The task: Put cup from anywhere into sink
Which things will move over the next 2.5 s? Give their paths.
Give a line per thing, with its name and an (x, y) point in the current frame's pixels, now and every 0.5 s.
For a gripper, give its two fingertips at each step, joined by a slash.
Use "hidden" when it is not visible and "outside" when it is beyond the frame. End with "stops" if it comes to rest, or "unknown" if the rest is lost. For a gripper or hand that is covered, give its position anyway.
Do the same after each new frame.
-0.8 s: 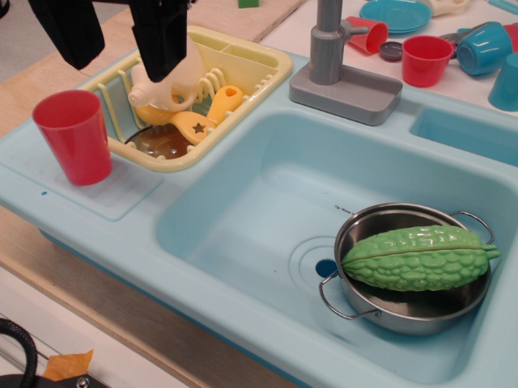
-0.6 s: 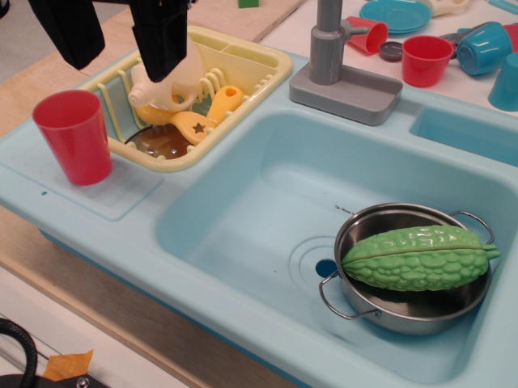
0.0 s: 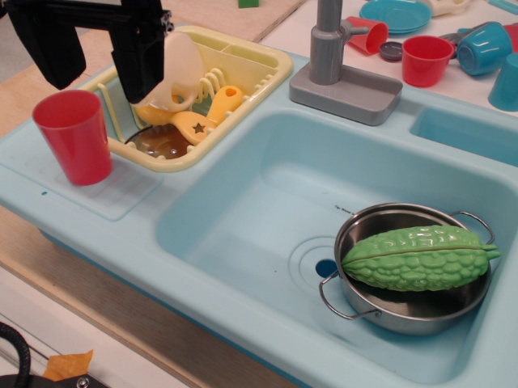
red plastic cup: (76, 136) (76, 136) (76, 136) (82, 135) (128, 121) (244, 124)
black robot gripper: (70, 82)/(137, 99) (61, 98)/(121, 112) (70, 127)/(121, 137) (94, 137)/(109, 144) (143, 124)/(151, 131) (257, 126)/(265, 133)

